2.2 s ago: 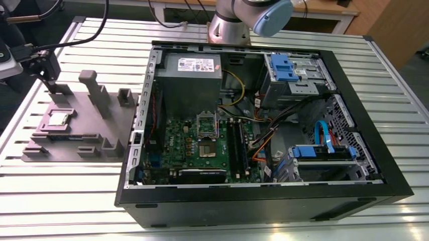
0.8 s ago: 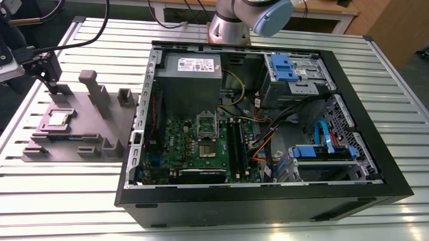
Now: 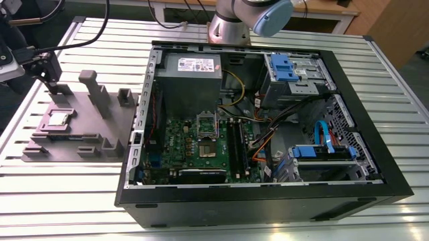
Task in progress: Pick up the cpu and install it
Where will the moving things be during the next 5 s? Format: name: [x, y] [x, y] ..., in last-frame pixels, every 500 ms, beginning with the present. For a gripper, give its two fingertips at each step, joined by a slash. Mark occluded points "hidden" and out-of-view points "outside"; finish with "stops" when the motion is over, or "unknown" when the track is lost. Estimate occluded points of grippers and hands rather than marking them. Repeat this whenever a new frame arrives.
gripper: [56, 97]/[25, 98] [57, 98]/[26, 98] [59, 100]/[28, 101] [61, 101]/[30, 102] [61, 101]/[30, 102] [61, 101]/[31, 102] [63, 103]/[33, 103] [66, 106]/[37, 106] [68, 109]/[39, 108] [69, 113]/[41, 112] [71, 115]/[43, 114]

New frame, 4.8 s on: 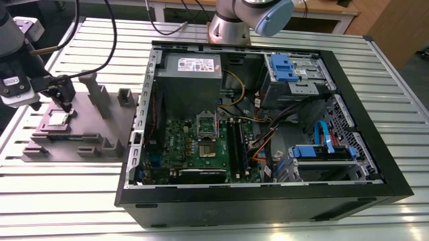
gripper: [70, 114]/[42, 113] [71, 118]/[44, 117] [72, 121]/[45, 120] [72, 123]/[45, 122] [73, 123]/[46, 123] [74, 124]/[48, 124] stops

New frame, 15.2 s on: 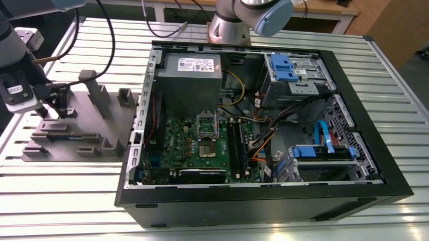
silver square CPU chip: [53, 114] [52, 112] [51, 111] [50, 110] [50, 110] [50, 110] stops
gripper: [65, 120]/[49, 120] [65, 119]/[48, 119] [63, 118]/[46, 117] [63, 117]/[46, 117] [63, 117]/[45, 116] [63, 116]/[45, 116] [62, 116]/[45, 116] [62, 116]/[45, 116] stops

